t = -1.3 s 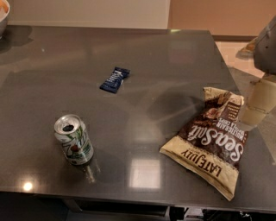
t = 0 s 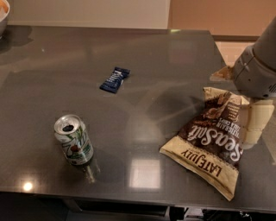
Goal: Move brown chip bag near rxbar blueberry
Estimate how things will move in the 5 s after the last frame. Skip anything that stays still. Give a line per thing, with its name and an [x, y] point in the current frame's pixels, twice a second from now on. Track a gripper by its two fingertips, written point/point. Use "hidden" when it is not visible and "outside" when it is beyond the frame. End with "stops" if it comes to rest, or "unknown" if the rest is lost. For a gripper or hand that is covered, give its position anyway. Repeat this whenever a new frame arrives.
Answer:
brown chip bag: [210, 140] [211, 140] [211, 139] [212, 138] [215, 129] [213, 115] [196, 99] [177, 86] [165, 78] [155, 73] [145, 67]
robot gripper: [211, 78]/[240, 148] [210, 93]/[237, 150] [209, 109]/[235, 152] [210, 120]/[231, 151] [213, 118]/[224, 136] [209, 108]/[214, 117] [192, 94]/[196, 102] [177, 81]/[180, 88] [165, 73]/[168, 80] [155, 67]/[158, 74] [145, 61]/[147, 68]

